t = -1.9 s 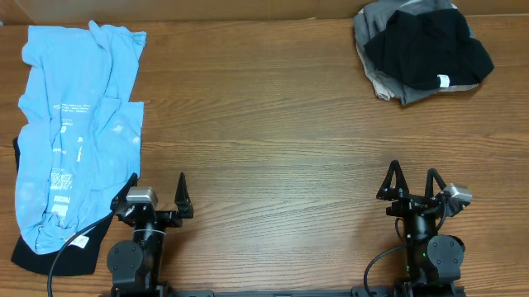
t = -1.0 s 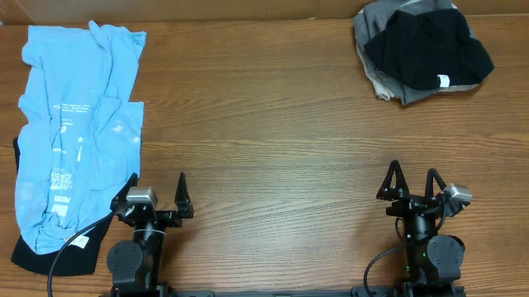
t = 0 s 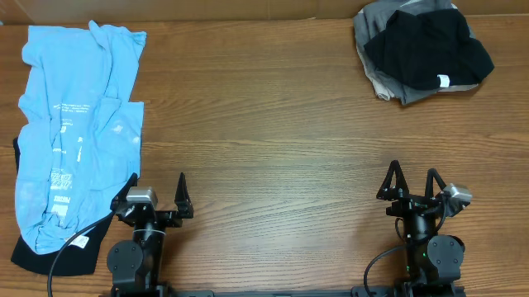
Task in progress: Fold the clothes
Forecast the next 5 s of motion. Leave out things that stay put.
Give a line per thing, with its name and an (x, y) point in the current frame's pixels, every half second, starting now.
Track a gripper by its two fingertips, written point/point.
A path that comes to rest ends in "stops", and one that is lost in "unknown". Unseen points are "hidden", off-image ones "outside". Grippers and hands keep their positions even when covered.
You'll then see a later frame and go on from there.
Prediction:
robot's left gripper: (137, 175)/(180, 174) (137, 175)/(180, 174) (137, 175)/(180, 174) (135, 173)/(179, 172) (131, 170)/(176, 168) (114, 133)/(164, 131) (124, 110)/(171, 106) (142, 120)/(180, 122) (122, 144)/(155, 142) (122, 157)/(147, 156) (135, 162)/(135, 162)
robot's right gripper: (394, 163)/(429, 171) (394, 163)/(429, 171) (394, 163)/(429, 171) (393, 163)/(430, 169) (384, 165)/(424, 165) (390, 158)/(435, 156) (369, 123)/(412, 123) (349, 126)/(385, 129) (346, 128)/(382, 131) stops

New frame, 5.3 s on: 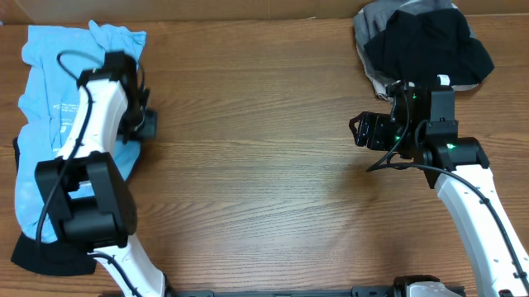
light blue t-shirt: (77, 125) (105, 102) (136, 78) (187, 68) (239, 74) (248, 74) (255, 76) (278, 73) (296, 75) (282, 96) (269, 117)
robot's left gripper: (140, 141)/(140, 141) (198, 93)/(198, 93) (238, 26)/(238, 26) outside outside outside outside outside outside outside outside
robot's right gripper: (351, 124)/(378, 127) (353, 124)/(377, 126) (369, 119)/(392, 124) (338, 113)/(362, 111) (316, 111)/(340, 109) (300, 107)/(323, 105) (310, 94)/(312, 94) (356, 85)/(356, 85) (421, 60)/(421, 60) (471, 73)/(471, 73) (459, 53)/(459, 53)

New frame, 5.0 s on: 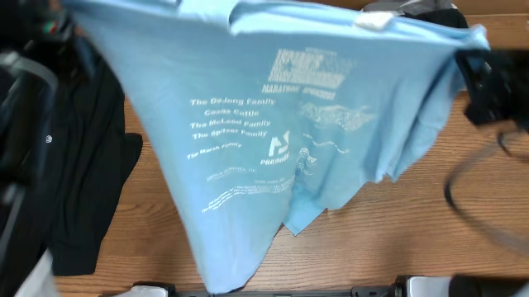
light blue t-shirt: (269, 117) (255, 114) (249, 122) (246, 135) stops
robot's left gripper: outside outside (125, 5)/(125, 5) (102, 13)/(146, 14) outside (93, 40)/(150, 40) (105, 40)/(158, 39) (122, 44)/(170, 40) (133, 42)/(180, 39) stops
robot's right gripper: (459, 53)/(459, 53) (378, 29)/(378, 29) (328, 27)/(330, 27) (314, 23)/(348, 24) (341, 47)/(383, 50) (337, 104)/(384, 112) (301, 191)/(336, 196) (300, 219)/(324, 221) (295, 220)/(322, 223) (295, 221)/(322, 225) (292, 215)/(316, 218)

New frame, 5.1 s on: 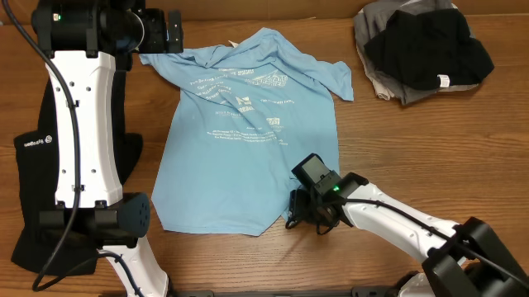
light blue t-shirt: (246, 135) (246, 135) (246, 135) (254, 140) (278, 148) (316, 158) (323, 160) (323, 160) (323, 160) (320, 158) (300, 147)
robot's left gripper: (134, 39)/(181, 36) (135, 40)/(182, 37) (135, 38)/(182, 35) (135, 37)/(182, 34) (133, 36)/(180, 34) (132, 30)/(180, 30) (209, 41)/(240, 63) (229, 66)/(247, 89) (233, 85)/(245, 104) (237, 86)/(237, 87) (191, 67)/(193, 68)
robot's right gripper: (291, 213)/(314, 216) (297, 210)/(312, 212) (312, 212)/(312, 212) (352, 209)/(352, 209) (409, 205)/(409, 205) (470, 197)/(470, 197) (447, 119)/(472, 142) (440, 118)/(467, 140) (440, 118)/(467, 140) (441, 117)/(468, 138) (428, 110)/(455, 129)

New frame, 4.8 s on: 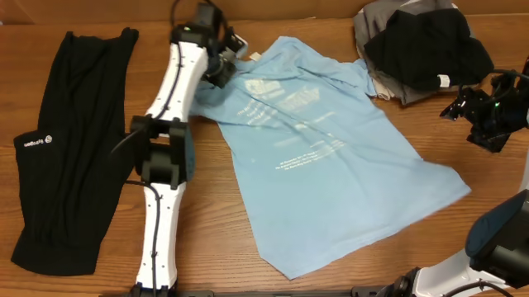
light blue t-shirt: (316, 155) (276, 134) (272, 137) (271, 138) (271, 138) (271, 138) (271, 138) (266, 135) (248, 127) (242, 125) (240, 125)
robot's left gripper: (217, 74)/(219, 75) (147, 74)/(157, 75) (107, 102)/(125, 98) (107, 59)/(136, 54) (201, 4)/(235, 20) (258, 30)/(287, 50) (262, 55)/(277, 65) (238, 48)/(259, 58) (155, 55)/(182, 56) (124, 43)/(160, 43) outside
robot's right gripper: (440, 116)/(466, 137) (394, 105)/(422, 120) (359, 106)/(388, 118) (354, 104)/(385, 121) (352, 107)/(386, 124) (361, 110)/(397, 127) (362, 108)/(397, 125) (362, 108)/(397, 124) (353, 104)/(388, 119) (335, 113)/(369, 125) (344, 112)/(380, 125)

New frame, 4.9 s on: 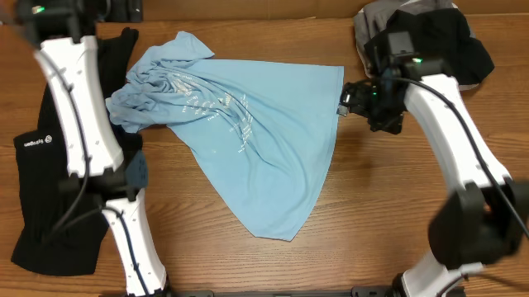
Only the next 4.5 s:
light blue t-shirt: (240, 125) (240, 125) (240, 125) (240, 125) (244, 115) (266, 100) (272, 97) stops
robot's left gripper: outside/(135, 1) (75, 16)/(132, 17) (103, 30)/(152, 30) (124, 43)/(168, 43) (159, 40)/(200, 44) (167, 59)/(205, 63) (149, 67)/(191, 69) (126, 68)/(175, 66) (131, 136)/(175, 132) (139, 134)/(155, 135)
robot's right gripper: (339, 113)/(374, 126) (326, 128)/(366, 137) (298, 129)/(321, 129) (316, 137)/(321, 137) (325, 106)/(329, 107) (364, 85)/(372, 88) (355, 74)/(383, 84) (341, 66)/(382, 72) (326, 102)/(368, 105) (320, 116)/(360, 120)

